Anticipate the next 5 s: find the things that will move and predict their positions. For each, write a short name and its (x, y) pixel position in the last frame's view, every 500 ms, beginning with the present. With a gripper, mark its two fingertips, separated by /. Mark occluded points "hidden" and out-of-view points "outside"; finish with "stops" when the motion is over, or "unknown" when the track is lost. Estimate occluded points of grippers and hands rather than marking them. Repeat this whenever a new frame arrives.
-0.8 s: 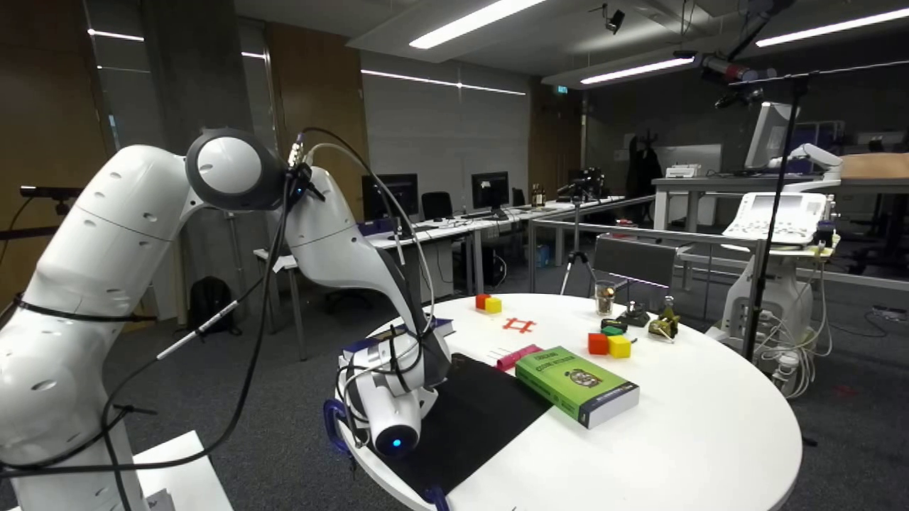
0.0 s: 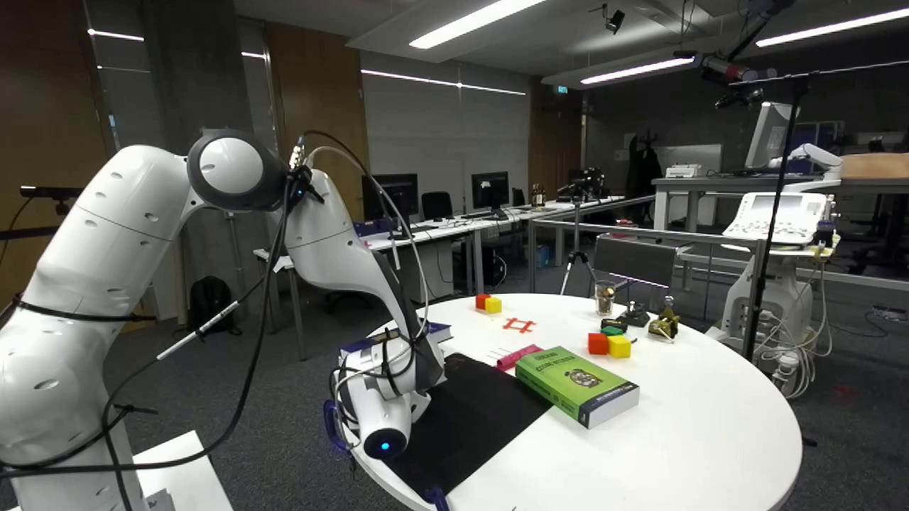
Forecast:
gripper: (390, 359)/(387, 345) (388, 359)/(385, 345) (388, 358)/(384, 344) (389, 364)/(379, 336) (393, 364)/(378, 336) (395, 364)/(377, 337) (396, 368)/(376, 341) (397, 387)/(377, 360) (389, 389)/(369, 363) (375, 372)/(353, 348) (371, 351)/(347, 330)

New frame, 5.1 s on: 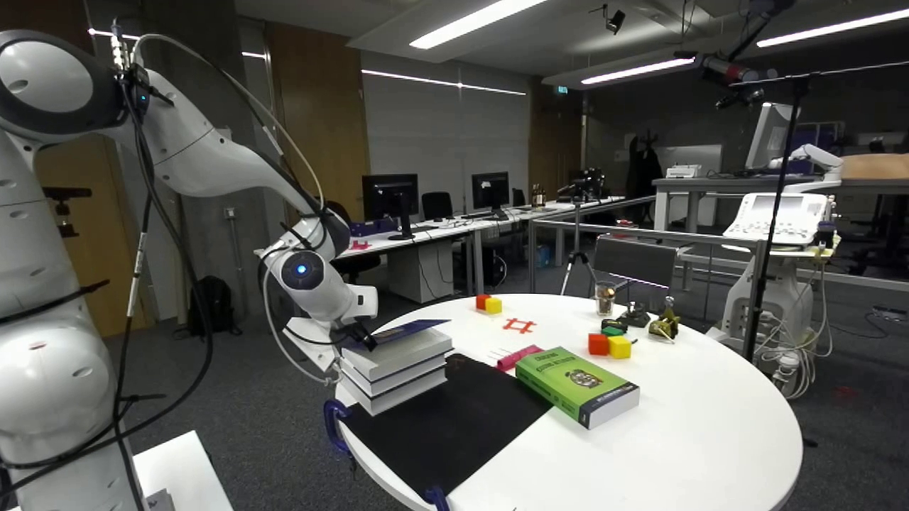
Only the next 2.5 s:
gripper: (371, 348)/(347, 327) (372, 340)/(347, 322) (362, 344)/(337, 327) (354, 336)/(328, 319) (344, 307)/(317, 288) (344, 307)/(316, 288)

